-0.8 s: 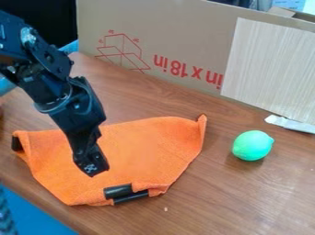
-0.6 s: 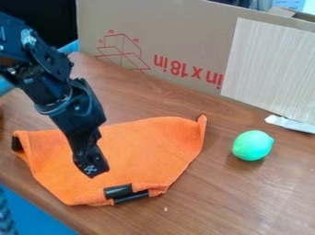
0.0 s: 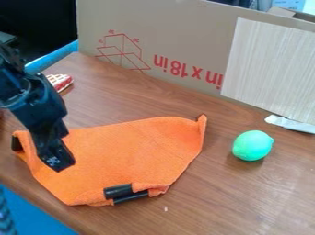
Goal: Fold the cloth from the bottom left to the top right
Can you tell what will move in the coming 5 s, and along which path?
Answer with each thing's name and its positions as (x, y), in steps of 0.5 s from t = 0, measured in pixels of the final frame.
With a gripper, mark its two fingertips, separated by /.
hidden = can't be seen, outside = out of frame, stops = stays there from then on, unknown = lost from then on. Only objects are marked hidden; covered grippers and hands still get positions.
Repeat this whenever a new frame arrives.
orange cloth with black clips: (111, 159) (111, 159) (111, 159) (111, 159) (111, 159) (111, 159) (98, 158) (83, 157) (84, 157) (94, 156) (105, 156)
black robot gripper: (66, 167)/(64, 135) (29, 159)/(36, 129) (14, 157)/(21, 127) (4, 156)/(13, 127) (21, 158)/(29, 130) (34, 151)/(38, 132) (20, 147)/(22, 135) (7, 143)/(9, 136) (39, 123)/(38, 118) (71, 120)/(69, 116) (103, 118)/(100, 114)

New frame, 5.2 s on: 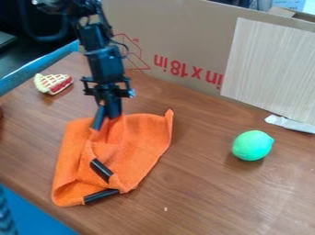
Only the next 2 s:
orange cloth with black clips: (109, 156) (119, 152) (132, 147) (148, 143) (157, 144)
black robot gripper: (115, 117)/(112, 113) (136, 110)/(132, 107) (153, 104)/(149, 101) (175, 104)/(171, 102) (192, 113)/(188, 112)

